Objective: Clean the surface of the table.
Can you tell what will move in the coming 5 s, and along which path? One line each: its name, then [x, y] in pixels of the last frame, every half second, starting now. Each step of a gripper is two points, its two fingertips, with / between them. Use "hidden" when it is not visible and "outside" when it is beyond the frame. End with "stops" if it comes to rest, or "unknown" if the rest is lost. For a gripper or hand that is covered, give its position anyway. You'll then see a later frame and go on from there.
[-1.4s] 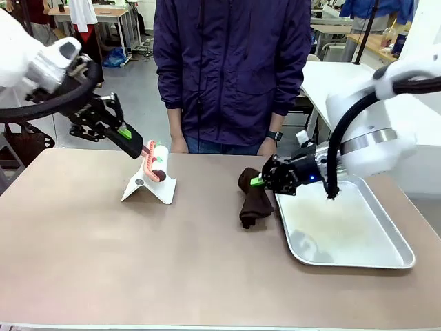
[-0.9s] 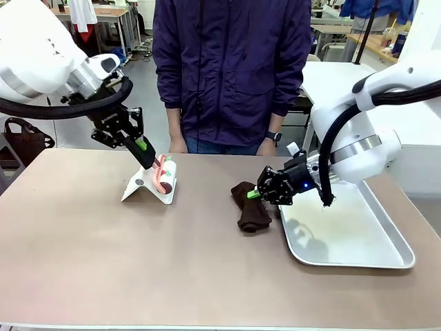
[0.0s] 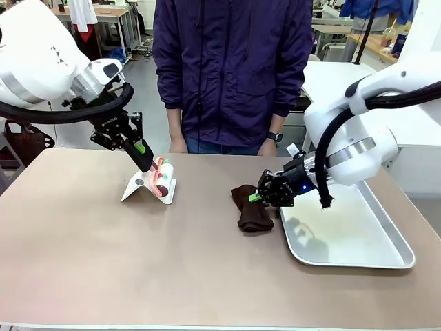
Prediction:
lint roller with black handle: [150, 166] [152, 172] [156, 174] [157, 175] [156, 175] [155, 176] stops
robot's left gripper: [143, 153]/[136, 155] [146, 158]/[139, 160] [151, 162]/[144, 164] [151, 161]/[145, 163] [159, 156]/[132, 163] [154, 152]/[130, 158] [143, 139]/[113, 149] [127, 136]/[98, 152] [101, 146]/[81, 168] [71, 136]/[69, 163] [60, 164]/[64, 186]
robot's right gripper: [253, 204]/[251, 201] [251, 207]/[248, 205] [250, 207]/[247, 204] [247, 208]/[244, 205] [251, 211]/[241, 202] [251, 211]/[238, 200] [257, 212]/[236, 194] [275, 216]/[254, 196] [303, 225]/[294, 198] [336, 204]/[346, 175] [350, 177]/[369, 147]

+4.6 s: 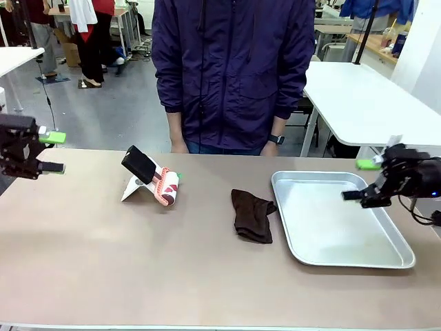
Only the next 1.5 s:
robot's left gripper: [66, 142]/[66, 168] [60, 162]/[64, 184] [60, 157]/[63, 180] [60, 157]/[63, 180]
robot's right gripper: [343, 196]/[357, 166] [348, 180]/[367, 149] [347, 184]/[366, 153] [348, 184]/[366, 153]

